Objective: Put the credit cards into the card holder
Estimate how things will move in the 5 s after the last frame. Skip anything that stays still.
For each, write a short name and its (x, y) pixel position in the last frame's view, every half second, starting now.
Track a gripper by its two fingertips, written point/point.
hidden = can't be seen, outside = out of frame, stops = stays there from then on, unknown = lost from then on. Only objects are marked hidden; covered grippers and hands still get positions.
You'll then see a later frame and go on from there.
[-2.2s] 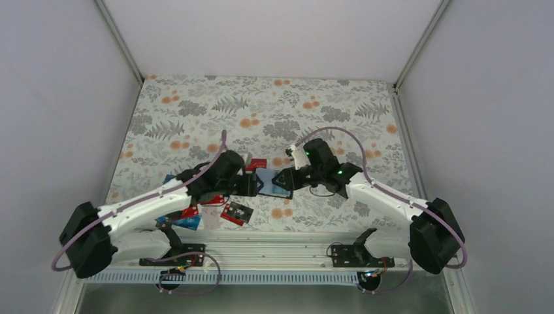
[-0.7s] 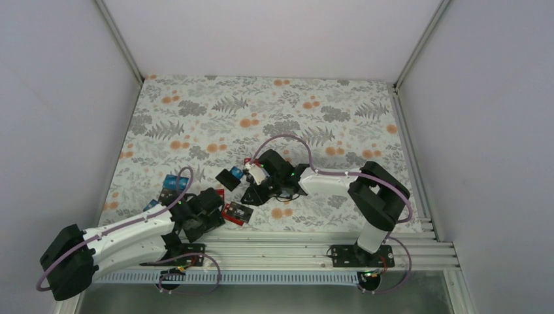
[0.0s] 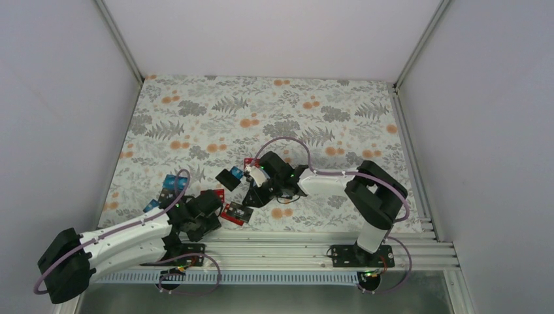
pale pink patterned card: hidden hidden hidden hidden hidden (262, 125) (284, 116) (291, 118) (292, 118) (292, 130) (291, 163)
robot's left gripper: (206, 232)/(217, 224) (206, 229)/(213, 224) (213, 215)/(215, 214) (219, 204)/(219, 204) (230, 169)/(230, 169) (258, 137)/(259, 137) (277, 132)/(277, 132) (283, 135)/(283, 135) (283, 134)/(283, 134) (276, 135)/(285, 140) (264, 163)/(275, 167)
robot's right gripper: (243, 204)/(246, 202) (243, 205)/(246, 203) (244, 206)/(247, 204) (247, 206)/(250, 205) (263, 165)/(271, 162) (284, 144)/(289, 143) (292, 127)/(295, 122) (294, 123)/(295, 120) (295, 122)/(295, 122) (296, 125)/(296, 125) (293, 169)/(294, 169)

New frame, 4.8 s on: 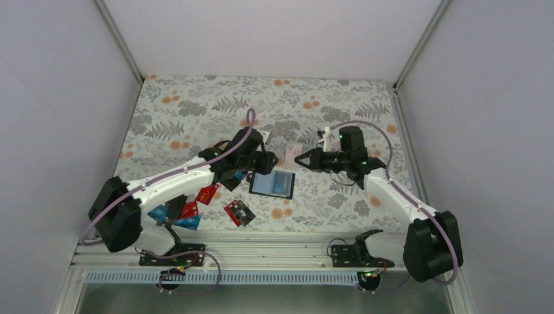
pale pink patterned card: (293, 155) (285, 178) (280, 185) (279, 185) (277, 184) (276, 183) stops
robot's left gripper: (266, 157)/(278, 160) (259, 169)/(271, 173) (252, 173)/(262, 176) (252, 176)/(259, 178) (254, 177)/(258, 178) (255, 177)/(257, 178) (255, 177)/(257, 178) (255, 177)/(257, 178) (255, 178)/(257, 179) (253, 181)/(258, 182) (246, 185)/(254, 185)
robot's right gripper: (295, 160)/(296, 160) (287, 180)/(287, 181) (281, 186)/(282, 186) (280, 187)/(281, 187) (279, 186)/(280, 186) (278, 185)/(279, 185) stops

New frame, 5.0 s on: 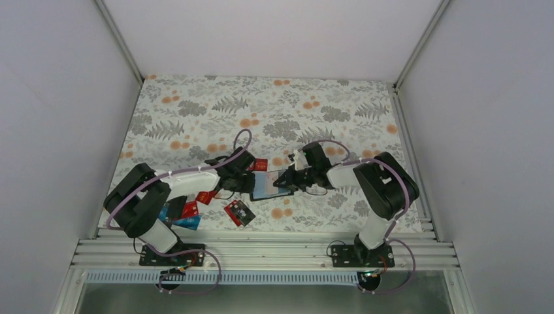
robot's right gripper: (274, 185)/(275, 185) (273, 185)/(273, 186) (269, 185)/(270, 186) (269, 186)/(271, 187) (267, 185)/(275, 187) (277, 181)/(289, 181) (280, 177)/(284, 177) (277, 182)/(281, 181) (271, 184)/(275, 184) (274, 183)/(280, 182) (279, 184)/(282, 183)

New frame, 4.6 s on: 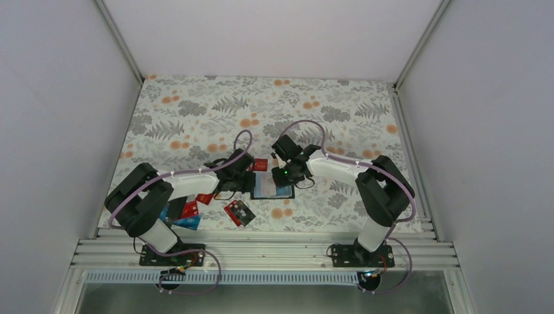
robot's left gripper: (252, 184)/(252, 184) (252, 184)/(252, 184) (252, 184)/(252, 184) (250, 185)/(251, 185) (245, 180)/(254, 181) (251, 187)/(260, 187) (253, 189)/(261, 189) (255, 187)/(263, 187) (255, 186)/(262, 187) (255, 185)/(263, 186) (260, 182)/(267, 184)
robot's right gripper: (276, 183)/(281, 181) (278, 184)/(281, 183) (269, 187)/(271, 186) (268, 189)/(271, 188) (266, 181)/(269, 181) (272, 190)/(273, 190) stops

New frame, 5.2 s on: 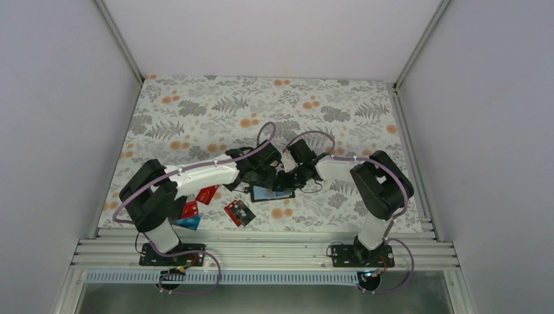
robot's left gripper: (264, 179)/(272, 181) (267, 178)/(275, 180) (274, 175)/(282, 177) (282, 176)/(290, 178) (291, 171)/(300, 174) (263, 159)/(280, 163) (232, 194)/(249, 197) (227, 210)/(244, 212) (232, 204)/(249, 207) (232, 206)/(249, 210) (237, 211)/(253, 216)
robot's right gripper: (273, 189)/(274, 189) (281, 183)/(282, 183) (288, 182)/(289, 182) (295, 177)/(299, 177) (304, 166)/(310, 167) (293, 158)/(299, 158) (265, 181)/(269, 180) (253, 209)/(256, 207) (267, 209)/(272, 207) (268, 215)/(276, 213) (269, 224)/(277, 223)

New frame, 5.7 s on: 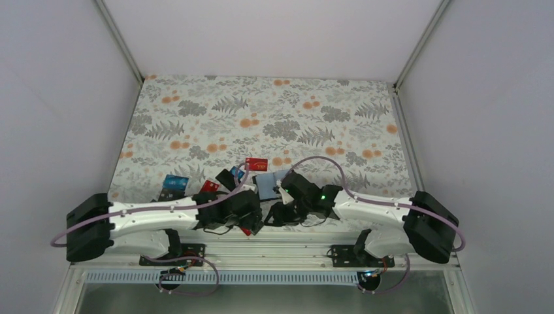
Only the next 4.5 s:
black and red card: (248, 223) (248, 221) (247, 220) (247, 219) (247, 219) (247, 219) (252, 213) (256, 211) (258, 209) (261, 208)
robot's left gripper: (242, 212)/(261, 217) (229, 229)/(249, 231) (234, 237)/(252, 234) (242, 235)/(258, 231) (241, 233)/(254, 228) (248, 234)/(260, 229) (249, 225)/(259, 221) (249, 218)/(258, 215) (252, 216)/(256, 215) (257, 214)/(257, 214)
robot's right gripper: (265, 224)/(273, 223) (249, 214)/(254, 213) (249, 221)/(251, 220) (252, 225)/(254, 224) (253, 224)/(255, 224) (254, 225)/(256, 224) (256, 224)/(257, 224) (258, 224)/(259, 223) stops

